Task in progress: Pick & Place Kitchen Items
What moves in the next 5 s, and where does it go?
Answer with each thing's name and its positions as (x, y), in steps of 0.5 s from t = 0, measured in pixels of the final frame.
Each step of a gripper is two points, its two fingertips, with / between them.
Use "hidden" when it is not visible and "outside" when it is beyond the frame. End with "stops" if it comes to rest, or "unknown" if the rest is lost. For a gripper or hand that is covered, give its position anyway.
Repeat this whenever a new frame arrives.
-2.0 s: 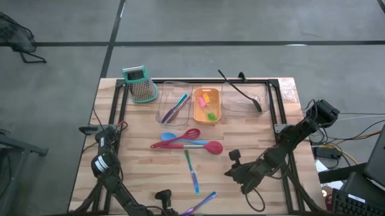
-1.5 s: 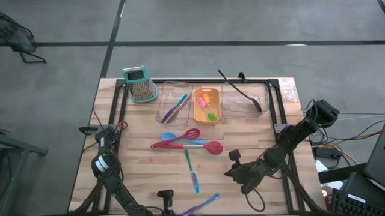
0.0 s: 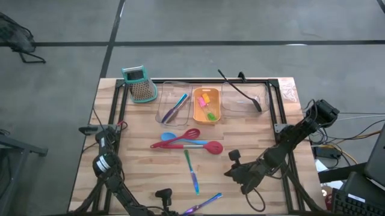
iridescent purple table knife: (201, 206) (202, 205) (203, 204) (202, 204) (198, 201) (156, 189) (146, 179) (146, 179) (149, 181) (152, 184) (154, 187)
robot's left gripper: outside (181, 215)/(181, 215) outside (188, 213)/outside (184, 215)/outside outside (161, 201)/(161, 201) (144, 183)/(146, 186) (136, 183)/(137, 183) (150, 193)/(150, 193) (150, 178)/(150, 179)

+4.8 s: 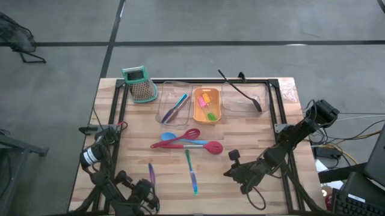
iridescent purple table knife: (153, 185) (155, 189) (157, 193) (161, 199) (161, 200) (161, 200) (161, 200) (161, 200) (161, 201) (161, 202) (158, 208)
robot's left gripper: (147, 184)/(147, 184) (152, 178)/(152, 178) (155, 188)/(155, 188) (159, 194)/(159, 194) (157, 192)/(159, 195) outside outside outside outside outside outside

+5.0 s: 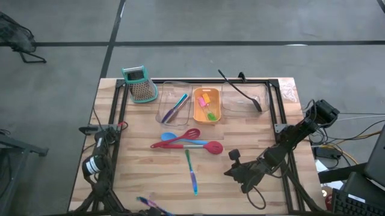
iridescent purple table knife: (158, 208) (162, 201) stops

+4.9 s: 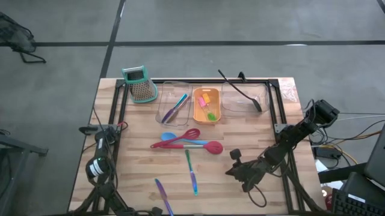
robot's right gripper: (226, 174)/(226, 174) (223, 186)/(223, 186) (209, 201)/(207, 198) (202, 214)/(196, 207) outside outside outside/(187, 213) outside outside outside outside/(174, 215)

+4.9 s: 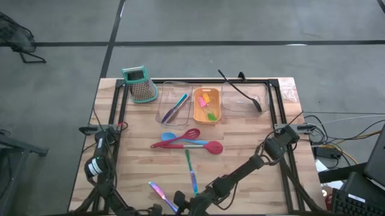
iridescent purple table knife: (165, 199) (161, 202) (160, 200) (160, 200) (160, 200) (159, 200) (154, 208) (153, 210) stops
robot's left gripper: outside outside outside outside outside (172, 213)/outside outside outside outside outside outside
robot's right gripper: outside (174, 212)/(173, 211) (174, 209)/(173, 209) (191, 202)/(191, 202) (227, 180)/(227, 180) (234, 164)/(234, 164) (232, 164)/(232, 164) (231, 166)/(231, 165) (231, 168)/(231, 168) (230, 170)/(230, 170) (229, 172)/(229, 171)

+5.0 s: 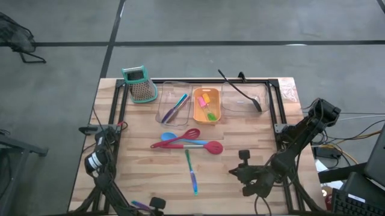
iridescent purple table knife: (153, 211) (151, 211) (150, 211) (150, 207) (155, 184) (170, 135) (170, 99) (174, 106) (176, 110) stops
robot's left gripper: outside outside outside (167, 212)/(166, 214) (175, 185)/(175, 188) (187, 125)/(188, 127) (176, 85)/(177, 86) (177, 95)/(179, 96) (181, 96)/(185, 100) (188, 101)/(191, 106) (188, 117)/(189, 124)
robot's right gripper: (229, 172)/(229, 171) (229, 172)/(229, 172) (229, 172)/(229, 172) (229, 172)/(229, 172) (228, 172)/(228, 172) (228, 172)/(228, 171) (228, 169)/(228, 169) (226, 164)/(226, 164) (219, 155)/(219, 155) (209, 131)/(209, 131) (211, 117)/(211, 117)

